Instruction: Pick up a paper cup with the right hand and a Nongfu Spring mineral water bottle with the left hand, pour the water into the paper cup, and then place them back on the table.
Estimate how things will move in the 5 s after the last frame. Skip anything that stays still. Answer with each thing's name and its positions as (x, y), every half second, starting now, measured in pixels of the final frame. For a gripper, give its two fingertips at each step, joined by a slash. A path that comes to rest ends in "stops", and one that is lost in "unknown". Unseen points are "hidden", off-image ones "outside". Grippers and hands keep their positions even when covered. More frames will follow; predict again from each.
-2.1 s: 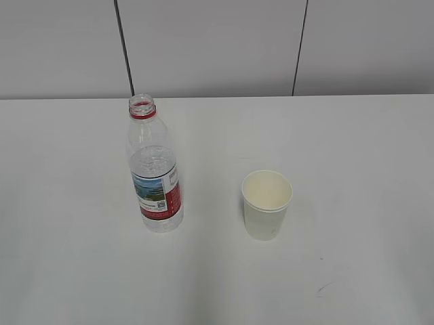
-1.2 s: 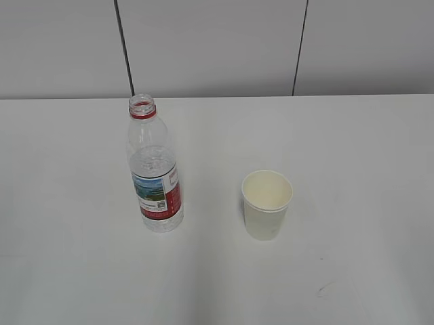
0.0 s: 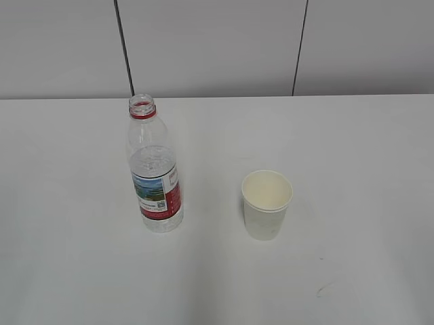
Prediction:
robot's right gripper: outside outside outside outside outside outside outside outside outside outside (394, 178)/outside

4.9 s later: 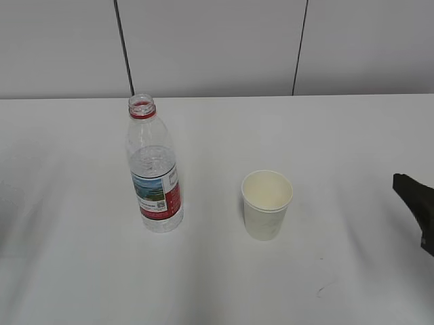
white paper cup: (266, 204) (266, 204) (266, 204) (266, 204) (266, 204) (266, 204) (265, 204) (263, 201) (263, 201) (263, 200) (263, 196)
robot's left gripper: outside outside (17, 139)/(54, 149) (68, 163)/(98, 179) (76, 165)/(111, 186) (76, 165)/(111, 185) (76, 165)/(111, 185) (76, 165)/(111, 185) (80, 174)/(113, 192) (88, 179)/(119, 200) (97, 180)/(126, 204)
robot's right gripper: (400, 176)/outside (379, 181)/(419, 160) (360, 196)/(395, 175) (330, 229)/(357, 207) (309, 265)/(333, 241) (290, 255)/(309, 224) (269, 228)/(289, 198) (254, 234)/(274, 205) (256, 230)/(274, 205) (257, 227)/(273, 205) (257, 216)/(273, 194)

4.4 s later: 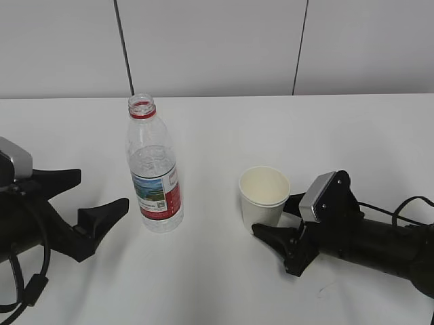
clear water bottle with red label: (155, 169) (155, 169) (155, 169) (155, 169) (155, 169) (155, 169) (155, 169) (155, 169) (155, 170) (156, 170) (150, 147)
white paper cup: (263, 200) (263, 197) (263, 193) (263, 190) (261, 188) (259, 178) (257, 180) (254, 186) (252, 189) (248, 199) (244, 211)
robot's left gripper: (88, 179)/(119, 200) (95, 178)/(124, 202) (106, 174)/(136, 200) (130, 192)/(157, 217) (140, 171)/(167, 195) (144, 173)/(169, 195) (162, 176)/(184, 199) (160, 182)/(181, 203) (162, 185)/(175, 197) (164, 185)/(174, 197) (155, 155)/(166, 168)
robot's right gripper: (257, 229)/(273, 206) (257, 216)/(273, 194) (257, 217)/(273, 194) (256, 218)/(272, 195) (255, 218)/(271, 195) (252, 206)/(268, 182) (250, 209)/(265, 184) (248, 215)/(261, 189) (246, 218)/(260, 191) (242, 232)/(253, 205) (240, 244)/(249, 215)

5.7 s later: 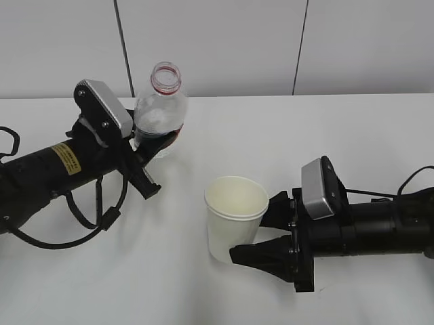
white paper cup: (235, 218) (220, 205) (210, 198) (211, 191) (211, 195) (212, 200) (213, 205) (213, 205) (213, 205) (213, 209) (213, 213)
robot's left gripper: (162, 117)/(173, 131) (163, 113)/(172, 129) (148, 92)/(158, 108) (148, 91)/(156, 108) (148, 91)/(155, 108) (148, 90)/(154, 107) (145, 89)/(150, 106) stops
robot's right gripper: (234, 253)/(239, 222) (213, 243)/(213, 211) (212, 223)/(218, 195) (213, 224)/(219, 196) (213, 225)/(219, 197) (216, 235)/(221, 206) (217, 236)/(222, 207) (218, 232)/(224, 204) (218, 235)/(223, 206) (219, 243)/(222, 213) (220, 245)/(222, 215)

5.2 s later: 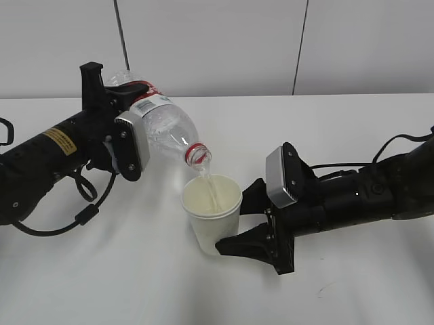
clear water bottle with red label: (157, 118) (157, 117) (157, 117) (157, 117) (157, 117) (157, 116) (157, 116) (148, 99) (139, 83) (138, 94) (140, 111)
white paper cup: (213, 214) (213, 214) (213, 215) (213, 213) (212, 210) (212, 209) (212, 209) (219, 180) (226, 151) (242, 135) (256, 133)
robot's left gripper: (146, 89)/(150, 105) (146, 88)/(149, 105) (146, 88)/(150, 104) (147, 88)/(150, 104) (147, 88)/(150, 104) (147, 87)/(150, 103) (147, 87)/(150, 103) (144, 86)/(152, 103) (141, 89)/(155, 100) (145, 113)/(159, 121) (148, 131)/(161, 137)
robot's right gripper: (220, 245)/(222, 215) (220, 245)/(222, 215) (220, 246)/(223, 215) (221, 246)/(223, 215) (219, 236)/(222, 213) (219, 235)/(222, 213) (219, 235)/(222, 212) (217, 223)/(222, 202) (220, 182)/(230, 165) (240, 147)/(254, 134) (248, 155)/(263, 144)

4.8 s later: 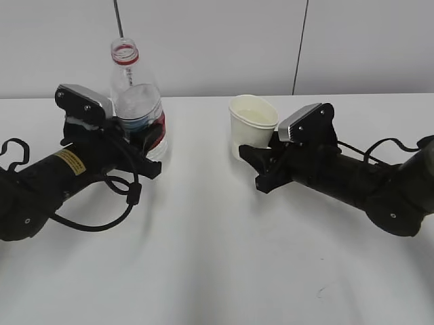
clear water bottle with red label: (138, 105) (142, 121) (146, 131) (150, 132) (154, 134) stops
white paper cup: (252, 128) (263, 140) (265, 153) stops
robot's left gripper: (146, 120)/(160, 127) (149, 136)/(162, 142) (153, 146)/(165, 153) (155, 148)/(168, 156) (156, 148)/(176, 160) (141, 159)/(169, 174) (93, 166)/(125, 175) (60, 158)/(96, 165) (23, 124)/(61, 127) (31, 110)/(66, 114) outside/(25, 120)
robot's right gripper: (245, 150)/(260, 139) (254, 160)/(270, 150) (257, 173)/(273, 164) (256, 173)/(273, 164) (252, 176)/(276, 163) (257, 187)/(282, 173) (289, 196)/(318, 187) (350, 170)/(384, 169) (353, 138)/(388, 140) (343, 146)/(377, 148) (357, 161)/(395, 163)

